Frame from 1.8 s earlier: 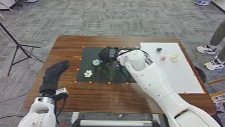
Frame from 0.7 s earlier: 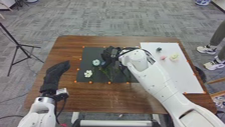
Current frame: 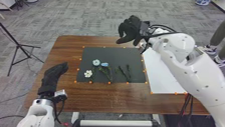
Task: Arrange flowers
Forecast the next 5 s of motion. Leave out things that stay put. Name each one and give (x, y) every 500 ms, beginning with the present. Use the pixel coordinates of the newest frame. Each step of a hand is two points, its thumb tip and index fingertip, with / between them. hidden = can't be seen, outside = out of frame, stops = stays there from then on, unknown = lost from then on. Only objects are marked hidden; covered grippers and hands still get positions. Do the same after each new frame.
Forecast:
pink flower: hidden (163, 58) (163, 58) (163, 58) (163, 58) (163, 58) (148, 50) (125, 50) (115, 58) (115, 62) (116, 63)
right hand: (117, 42)/(121, 36) (158, 49)/(164, 43) (157, 54)/(161, 49) (162, 59)/(166, 54) (162, 61)/(165, 56) (162, 59)/(163, 56) (147, 52)/(148, 48) (124, 52)/(124, 48) (115, 60)/(115, 55) (114, 64)/(114, 60) (116, 64)/(115, 60)

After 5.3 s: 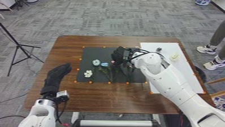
pink flower: (115, 62) (113, 64) (114, 65) (121, 66) (126, 59) (120, 58) (115, 64) (114, 66) (115, 67) (114, 66) (114, 64)
right hand: (114, 64)/(114, 60) (113, 65)/(113, 61) (114, 67)/(113, 61) (117, 65)/(118, 57) (122, 58)/(124, 51) (118, 57)/(120, 52) (114, 62)/(118, 57) (112, 63)/(117, 58) (112, 67)/(115, 60) (110, 65)/(115, 58) (110, 63)/(114, 56)

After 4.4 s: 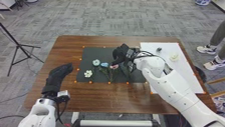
pink flower: (114, 66) (114, 64) (114, 62) (114, 60) (113, 60) (113, 59) (113, 60) (115, 62) stops
right hand: (110, 65)/(115, 58) (110, 63)/(114, 56) (110, 62)/(114, 55) (110, 60)/(114, 53) (110, 59)/(114, 53) (110, 59)/(114, 52) (111, 59)/(114, 53) (113, 61)/(116, 55) (111, 57)/(115, 49) (111, 53)/(115, 44) (136, 46)/(140, 37)

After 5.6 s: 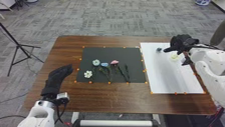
large cream flower: (174, 57) (174, 57) (174, 57) (174, 57) (174, 55) (173, 55) (173, 54) (172, 50) (172, 46) (169, 43) (138, 52)
right hand: (164, 51)/(171, 46) (171, 55)/(179, 50) (172, 55)/(181, 52) (171, 56)/(178, 56) (171, 51)/(177, 53) (170, 50)/(181, 52) (170, 52)/(181, 53) (170, 49)/(179, 49) (170, 47)/(176, 45) (168, 45)/(172, 41) (139, 55)/(142, 50)

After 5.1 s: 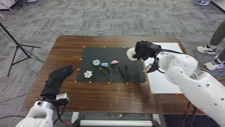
large cream flower: (132, 54) (127, 58) (124, 61) (124, 62) (122, 63) stops
right hand: (133, 57)/(136, 52) (128, 61)/(130, 56) (124, 63)/(126, 59) (125, 64)/(127, 59) (124, 64)/(127, 59) (126, 61)/(130, 56) (138, 51)/(144, 43) (148, 48)/(154, 39) (152, 51)/(159, 44) (156, 53)/(162, 48) (156, 53)/(162, 48)

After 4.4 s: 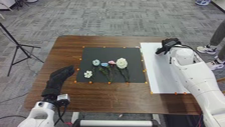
dark green leaf sprig: (159, 50) (159, 50) (159, 50) (159, 50) (158, 49) (157, 49) (153, 51) (149, 55) (144, 59) (137, 65) (131, 71)
right hand: (156, 53)/(162, 48) (156, 53)/(162, 48) (156, 53)/(161, 48) (156, 53)/(162, 48) (155, 52)/(160, 47) (154, 50)/(157, 46) (152, 52)/(154, 49) (148, 56)/(149, 53) (144, 61)/(145, 57) (136, 67)/(138, 63) (130, 74)/(132, 69)

